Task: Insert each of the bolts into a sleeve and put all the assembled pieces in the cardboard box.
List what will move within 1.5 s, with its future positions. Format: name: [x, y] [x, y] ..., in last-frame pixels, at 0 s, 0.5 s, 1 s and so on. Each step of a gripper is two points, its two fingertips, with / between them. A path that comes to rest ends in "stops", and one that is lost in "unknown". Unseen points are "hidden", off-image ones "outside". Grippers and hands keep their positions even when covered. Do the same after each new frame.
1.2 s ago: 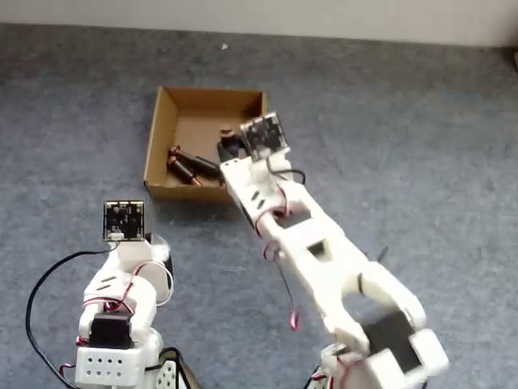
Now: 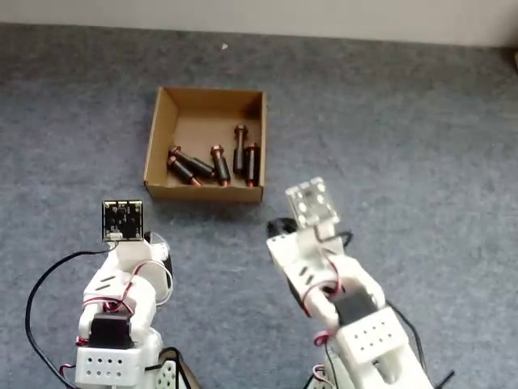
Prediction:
left gripper: [151, 235]/[146, 234] [151, 235]/[146, 234] [160, 259]/[152, 258] [161, 264]/[153, 263]
right gripper: [270, 224]/[282, 220] [293, 217]/[301, 216] [298, 263]/[306, 262] [300, 280]/[308, 278]

